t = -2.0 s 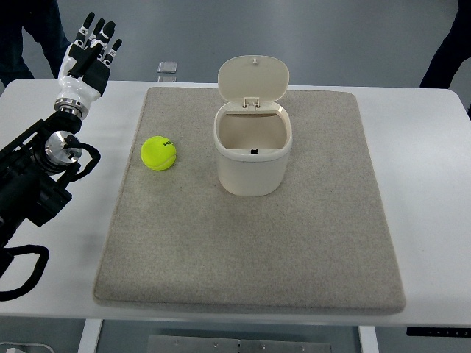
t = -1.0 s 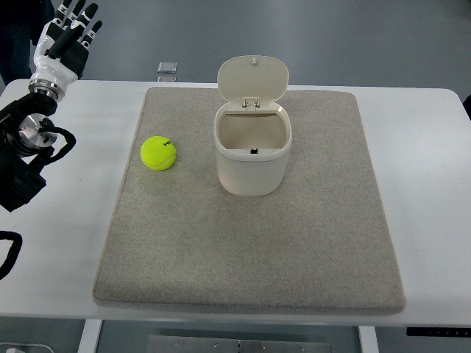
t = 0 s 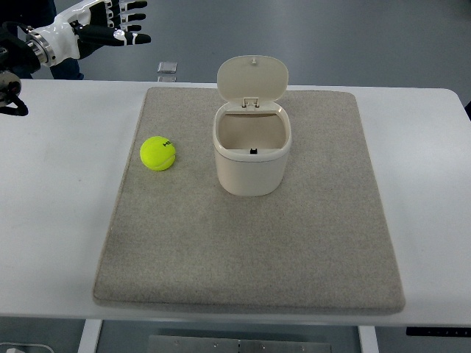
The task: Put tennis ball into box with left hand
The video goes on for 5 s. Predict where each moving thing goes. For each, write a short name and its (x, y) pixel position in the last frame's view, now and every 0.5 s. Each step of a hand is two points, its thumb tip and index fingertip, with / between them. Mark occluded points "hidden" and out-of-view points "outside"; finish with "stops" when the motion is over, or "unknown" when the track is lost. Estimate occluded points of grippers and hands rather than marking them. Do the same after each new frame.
left robot hand: (149, 39)/(144, 0) (159, 91)/(168, 43) (158, 127)/(183, 81) (135, 153)/(170, 110) (132, 162)/(163, 119) (137, 162)/(166, 118) (145, 169)/(175, 126) (147, 169)/(177, 126) (147, 173)/(176, 130) (150, 172)/(177, 131) (154, 173)/(180, 137)

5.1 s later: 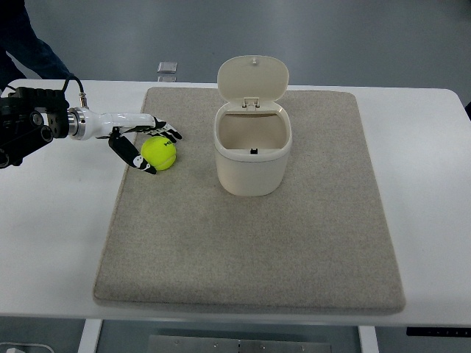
yellow tennis ball: (158, 153) (159, 146) (160, 139) (169, 94) hidden hidden hidden (300, 56) (268, 97) (248, 109) (244, 113)
left robot hand: (155, 173)/(181, 138) (157, 165)/(180, 134) (158, 157)/(179, 130) (170, 113)/(185, 82) (153, 2)/(159, 2) outside outside (299, 84)/(328, 35) (266, 121)/(292, 81) (248, 131)/(270, 94) (244, 135)/(265, 99)

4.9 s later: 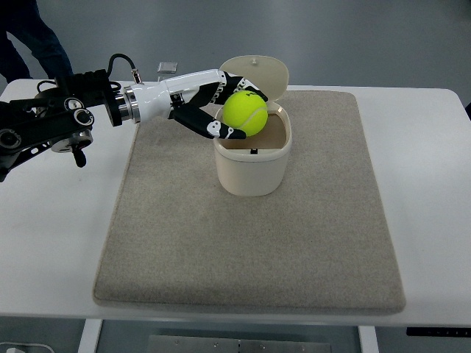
yellow tennis ball: (245, 113) (239, 113) (237, 137) hidden (233, 152) stops
left robot hand: (245, 135)/(266, 99) (239, 133)/(259, 99) (237, 136)/(263, 81) (253, 149)/(285, 84) (263, 37)/(276, 2) outside outside outside (120, 0)/(94, 0) (133, 2)/(106, 0) (134, 13)/(109, 3)

